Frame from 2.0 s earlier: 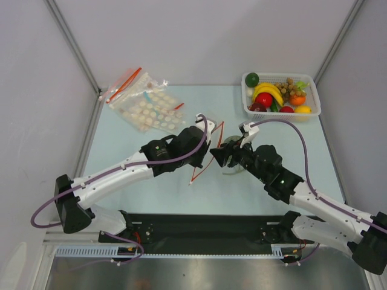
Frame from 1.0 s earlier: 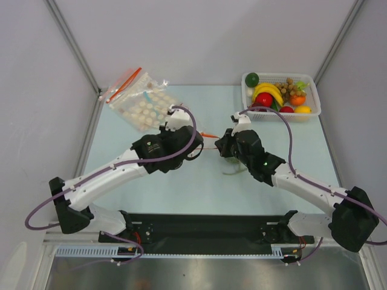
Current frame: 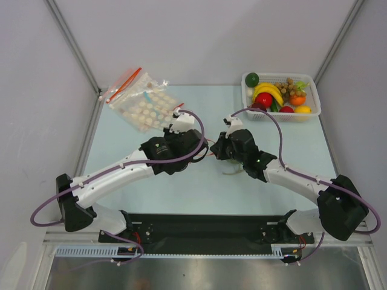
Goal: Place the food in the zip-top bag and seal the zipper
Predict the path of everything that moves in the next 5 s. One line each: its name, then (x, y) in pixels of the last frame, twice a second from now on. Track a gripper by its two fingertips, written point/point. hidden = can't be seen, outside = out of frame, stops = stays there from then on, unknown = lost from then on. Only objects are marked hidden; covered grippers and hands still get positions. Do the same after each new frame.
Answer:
clear zip-top bag with orange zipper: (190, 140) (192, 141) (192, 144) (191, 142) (190, 142) (190, 142) (190, 142) (190, 142) (190, 142) (192, 145) (196, 148)
green netted melon: (233, 149) (233, 149) (233, 149) (233, 149) (233, 149) (233, 149) (232, 149) (225, 149) (224, 152) (217, 157) (212, 158)
robot's left gripper: (169, 139)/(169, 139) (180, 144)/(180, 144) (184, 147)/(184, 147) (183, 144)/(183, 144) (183, 143)/(183, 143) (183, 143)/(183, 143) (184, 143)/(184, 143) (184, 144)/(184, 144) (184, 144)/(184, 144) (186, 146)/(186, 146) (190, 146)/(190, 146)
robot's right gripper: (212, 147)/(212, 147) (207, 155)/(210, 154) (204, 155)/(213, 154) (207, 149)/(224, 146) (233, 161)/(244, 160) (239, 163)/(246, 163) (240, 162)/(241, 162) (231, 161)/(231, 161) (232, 165)/(232, 165) (225, 168)/(225, 168) (218, 171)/(218, 171)

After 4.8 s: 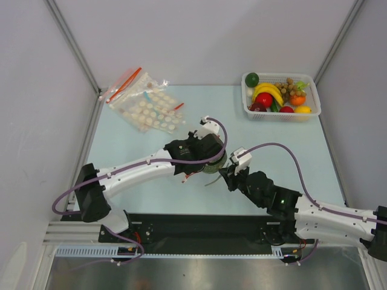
clear zip-top bag with orange zipper: (195, 147) (199, 150) (204, 154) (210, 157) (211, 154) (215, 153) (221, 151) (221, 168) (218, 161) (209, 158) (205, 157)
green netted melon: (212, 158) (211, 158) (212, 162) (216, 163) (219, 159) (223, 154) (227, 149) (220, 170) (216, 163) (204, 163) (202, 160)
robot's left gripper: (190, 147)/(190, 147) (193, 149)/(193, 149) (202, 150)/(202, 150) (207, 152)/(207, 152) (218, 160)/(218, 160) (226, 168)/(226, 168) (228, 167)/(228, 167) (232, 173)/(232, 173) (216, 154)/(216, 154) (200, 143)/(200, 143) (195, 141)/(195, 141)
robot's right gripper: (220, 169)/(220, 169) (216, 171)/(216, 171) (216, 172)/(216, 172) (218, 173)/(218, 173) (226, 166)/(226, 166) (229, 164)/(230, 164) (237, 158)/(237, 158) (227, 163)/(232, 162) (222, 161)/(231, 156) (242, 125)/(252, 125) (249, 97)/(262, 102)

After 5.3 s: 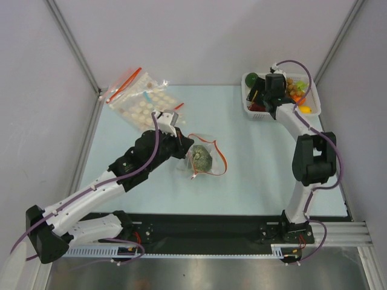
clear zip-top bag with orange zipper: (203, 156) (199, 158) (201, 158) (201, 158) (202, 159) (202, 160) (202, 160) (197, 158) (194, 158) (189, 156) (188, 154)
green netted melon: (200, 159) (194, 162) (198, 161) (197, 162) (197, 164) (198, 165) (198, 165) (194, 163) (189, 160) (184, 157) (183, 155)
dark red apple: (258, 109) (257, 109) (256, 109) (257, 109) (261, 105) (249, 113) (223, 139) (201, 157) (197, 165) (193, 164) (192, 161)
robot's left gripper: (193, 140)/(193, 140) (193, 141)/(193, 141) (193, 141)/(193, 141) (194, 142)/(194, 142) (195, 144)/(195, 144) (198, 146)/(198, 146) (197, 146)/(197, 146) (189, 141)/(189, 141) (188, 141)/(188, 141) (180, 139)/(180, 139) (178, 138)/(178, 138)
robot's right gripper: (250, 96)/(264, 101) (250, 102)/(267, 107) (253, 105)/(265, 107) (255, 105)/(266, 108) (258, 98)/(270, 102) (250, 99)/(261, 104) (220, 132)/(230, 130) (197, 149)/(208, 143) (196, 151)/(210, 143) (199, 147)/(210, 142) (204, 149)/(204, 149)

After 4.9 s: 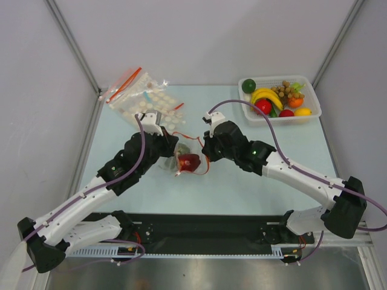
clear zip-top bag with orange zipper: (184, 155) (199, 152) (183, 156) (191, 158) (193, 159) (194, 160) (187, 164) (189, 165) (192, 164) stops
green netted melon: (178, 156) (199, 152) (172, 162) (193, 156) (195, 155) (193, 157) (184, 162) (184, 162) (189, 163) stops
dark red apple: (189, 163) (202, 156) (188, 162) (192, 165) (193, 167) (194, 169) (186, 174) (187, 175) (195, 174) stops
dark green lime: (249, 86) (249, 86) (249, 86) (249, 86) (249, 86) (249, 86) (248, 88) (246, 91) (252, 92) (230, 123) (200, 153)
robot's left gripper: (177, 137)/(177, 137) (183, 140)/(183, 140) (178, 137)/(178, 137) (179, 138)/(179, 138) (181, 139)/(181, 139) (184, 140)/(184, 140) (183, 140)/(183, 140) (184, 143)/(184, 143) stops
robot's right gripper: (204, 150)/(204, 150) (215, 140)/(215, 140) (217, 136)/(228, 134) (239, 118)/(252, 119) (242, 90)/(259, 94) (242, 79)/(258, 84) (245, 79)/(258, 84) (242, 85)/(253, 89) (252, 77)/(265, 82) (224, 115)/(239, 115) (192, 153)/(205, 143)

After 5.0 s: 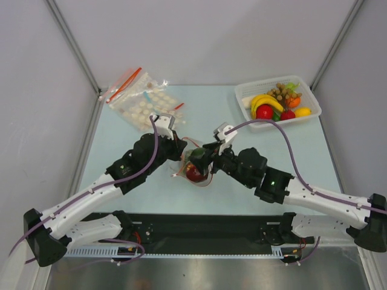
green netted melon: (189, 163) (184, 160) (182, 162) (184, 162) (184, 161) (183, 162) (183, 162) (182, 160) (180, 161) stops
dark green lime: (198, 155) (195, 158) (201, 154) (194, 161) (191, 165) (190, 164) (187, 166) (182, 166) (180, 167) (178, 168) (176, 168)
robot's right gripper: (190, 156)/(203, 145) (185, 158)/(198, 148) (192, 155)/(203, 147) (181, 164)/(191, 156) (176, 169)/(192, 158) (181, 162)/(199, 152) (193, 151)/(207, 145) (192, 155)/(196, 152) (180, 165)/(182, 163) (182, 165)/(184, 163) (190, 157)/(200, 151)

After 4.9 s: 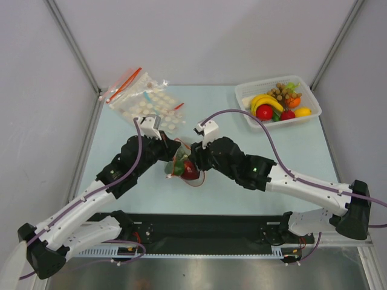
clear zip-top bag with orange zipper: (184, 163) (182, 161) (189, 157) (195, 165) (195, 165) (190, 160) (185, 158) (193, 153) (196, 150) (197, 152) (198, 153)
green netted melon: (178, 161) (175, 161) (183, 157) (184, 169) (184, 171) (182, 162) (178, 157) (187, 154) stops
dark red apple: (189, 170) (187, 170) (194, 163) (201, 161) (203, 160) (198, 160) (192, 159) (201, 153) (202, 149) (202, 155) (203, 158)
dark green lime: (176, 168) (174, 167) (179, 167) (193, 174) (194, 175) (183, 170) (175, 168) (185, 165) (191, 164) (188, 164) (188, 164)
robot's left gripper: (179, 142)/(179, 142) (175, 141)/(175, 141) (186, 143)/(186, 143) (202, 151)/(202, 151) (193, 147)/(193, 147) (179, 141)/(179, 141) (173, 140)/(173, 140) (176, 138)/(176, 138) (191, 138)/(191, 138) stops
robot's right gripper: (189, 156)/(198, 151) (190, 164)/(196, 161) (204, 149)/(204, 149) (205, 131)/(209, 130) (196, 148)/(211, 143) (204, 149)/(218, 145) (202, 157)/(212, 152) (213, 150)/(213, 150) (214, 138)/(214, 138) (212, 139)/(222, 138) (248, 108)/(265, 112)

